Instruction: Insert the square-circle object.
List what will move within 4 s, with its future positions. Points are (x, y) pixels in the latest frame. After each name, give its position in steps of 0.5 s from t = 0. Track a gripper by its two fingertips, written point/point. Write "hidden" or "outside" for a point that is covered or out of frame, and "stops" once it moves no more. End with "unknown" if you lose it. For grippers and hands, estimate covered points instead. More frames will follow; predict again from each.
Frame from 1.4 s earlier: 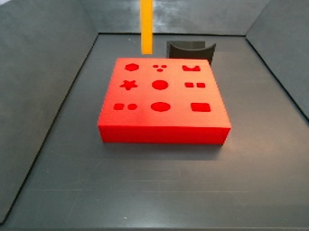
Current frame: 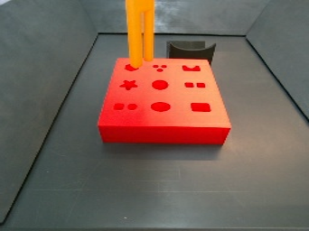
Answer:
yellow two-pronged square-circle peg: (140, 14) (132, 31) (124, 48) (122, 53) (122, 57) (115, 62) (116, 64) (120, 72) (121, 83)
robot gripper: outside outside (119, 37)/(120, 32) (117, 39)/(121, 34) (116, 43)/(121, 38) (110, 48)/(114, 43) (111, 50)/(115, 45) (116, 58)/(120, 53) (118, 72)/(121, 66)

